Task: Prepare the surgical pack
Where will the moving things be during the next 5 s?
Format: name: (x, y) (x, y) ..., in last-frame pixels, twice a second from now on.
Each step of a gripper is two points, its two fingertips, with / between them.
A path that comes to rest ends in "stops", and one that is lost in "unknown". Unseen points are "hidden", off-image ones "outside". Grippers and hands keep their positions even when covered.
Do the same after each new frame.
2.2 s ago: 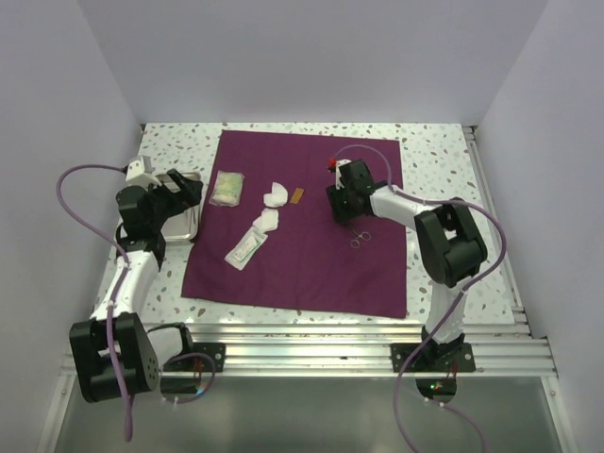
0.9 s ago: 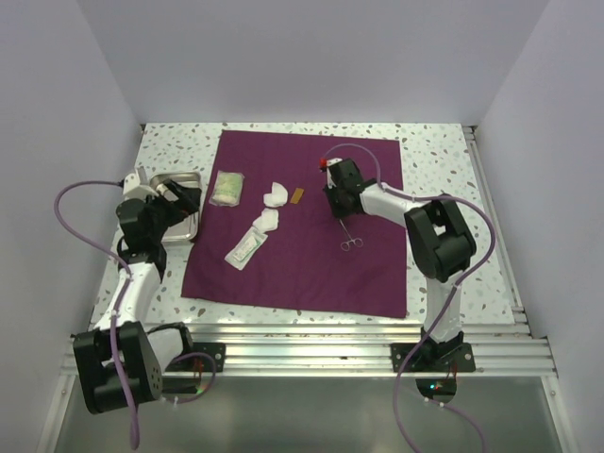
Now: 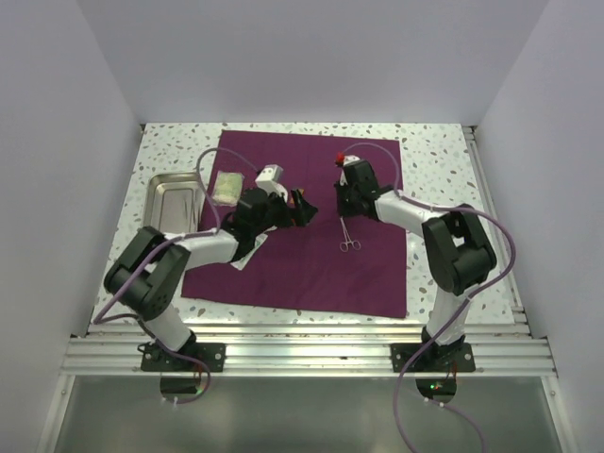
steel ring-handled forceps: (349, 233) (350, 230) (350, 230) (348, 229) (346, 228) hidden hidden (176, 221) (173, 220) hidden hidden
robot's left gripper: (292, 208)/(316, 209) (329, 225)/(352, 226) (342, 223)/(357, 223) (351, 225)/(351, 225) (347, 221)/(347, 221) (255, 178)/(255, 178) (182, 199)/(182, 199) (162, 220)/(162, 220) (156, 216)/(170, 214) (173, 192)/(196, 187) (222, 192)/(252, 194)
robot's right gripper: (340, 210)/(340, 210) (346, 208)/(346, 208) (344, 205)/(344, 205) (344, 202)/(346, 202) (347, 193)/(366, 195) (351, 189)/(370, 192) (349, 189)/(368, 193) (349, 191)/(367, 195) (346, 194)/(364, 197) (333, 202)/(351, 204) (333, 205)/(351, 205)

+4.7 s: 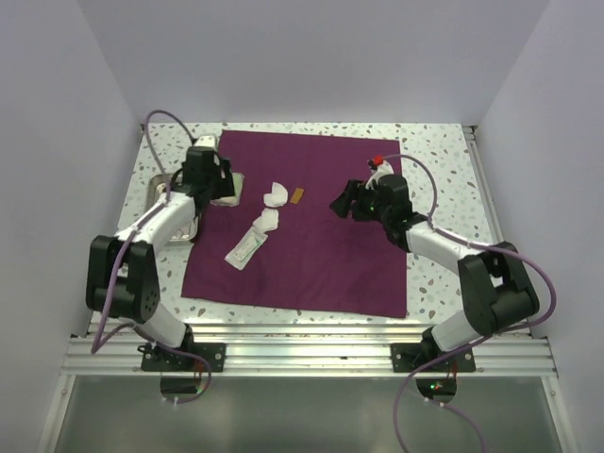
pale green packet: (226, 189) hidden (226, 189) (227, 187) hidden (226, 173) hidden hidden hidden hidden (171, 196)
robot's left gripper: (204, 189)/(229, 187) (219, 190)/(247, 195) (227, 194)/(244, 199) (233, 197)/(238, 199) (234, 191)/(234, 191) (210, 179)/(210, 179) (164, 196)/(164, 196) (164, 207)/(164, 207) (164, 207)/(164, 207) (155, 204)/(175, 190) (196, 178)/(225, 169)

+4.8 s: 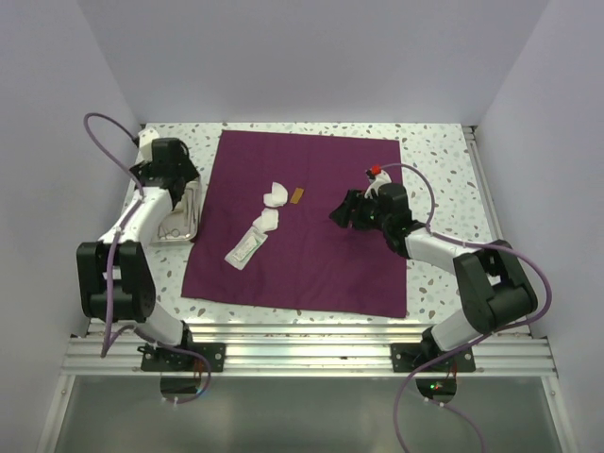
white gauze pad: (276, 195) (276, 195) (276, 195) (277, 195) (274, 186) (223, 186) (197, 193) (185, 202) (183, 195) (185, 194) hidden
robot's left gripper: (158, 188)/(186, 172) (242, 190)/(269, 187) (264, 194)/(283, 190) (275, 191)/(280, 190) (275, 184)/(275, 184) (226, 172)/(226, 172) (173, 194)/(173, 194) (174, 199)/(174, 199) (177, 190)/(178, 190) (170, 194)/(187, 182) (178, 184)/(204, 172)

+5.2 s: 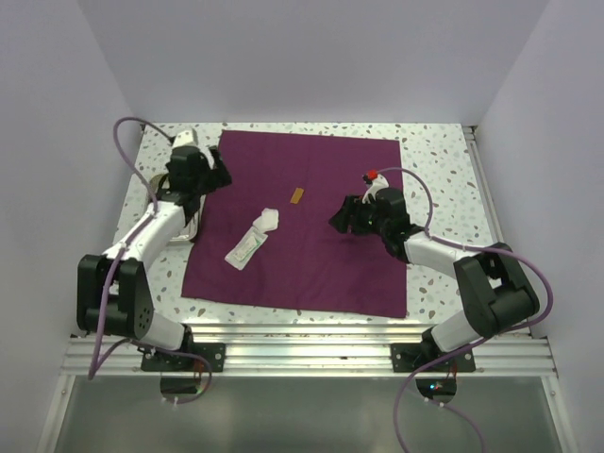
small brown bandage strip: (297, 195) (297, 195) (297, 195) (297, 196) (296, 196) (296, 197) (296, 197) (296, 197) (299, 197) (294, 201) (248, 189)
robot's left gripper: (200, 181)/(227, 172) (280, 183)/(306, 186) (290, 190)/(307, 194) (298, 191)/(304, 192) (298, 192)/(299, 192) (287, 183)/(287, 183) (284, 189)/(297, 191) (292, 197)/(302, 199) (299, 196)/(299, 196) (294, 198)/(294, 198) (259, 182)/(259, 182)

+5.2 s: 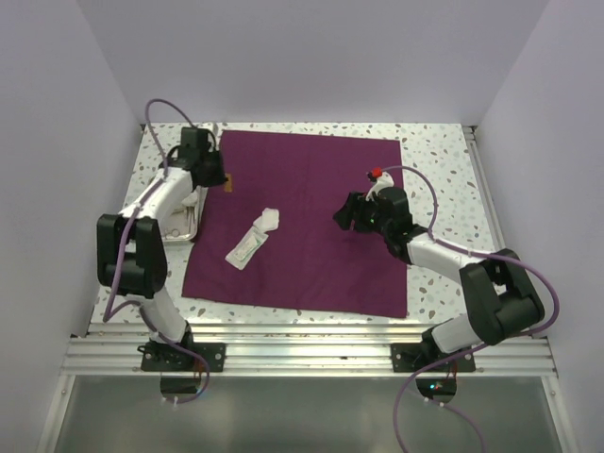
white gauze pad: (266, 221) (266, 221) (266, 221) (266, 221) (266, 221) (267, 221) (268, 221) (264, 220) (246, 208) (194, 190) (186, 190)
small brown bandage strip: (227, 183) (191, 192) (182, 201) hidden (180, 201) stops
robot's left gripper: (225, 180)/(225, 180) (184, 190)/(184, 190) (178, 196)/(182, 196) (173, 192)/(194, 189) (214, 214)/(241, 213) (250, 219)/(273, 221) (265, 216)/(275, 217) (262, 215)/(266, 215) (244, 203)/(244, 203) (188, 177)/(188, 177) (182, 180)/(182, 180)

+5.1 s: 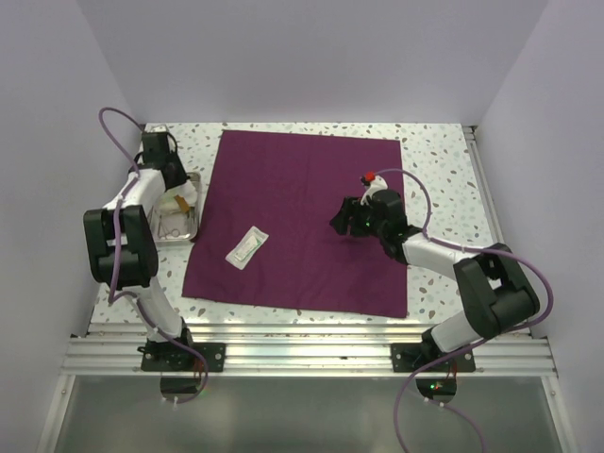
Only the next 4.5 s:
long white sealed pouch: (246, 248) (246, 248) (246, 248) (246, 248) (246, 248) (251, 247) (256, 246) (262, 245) (250, 233) (219, 214)
robot's left gripper: (181, 181)/(182, 181) (171, 191)/(187, 185) (210, 200)/(230, 198) (220, 247)/(248, 246) (223, 254)/(252, 253) (232, 255)/(254, 254) (246, 261)/(255, 260) (253, 259)/(254, 259) (250, 252)/(250, 252) (217, 229)/(217, 229)

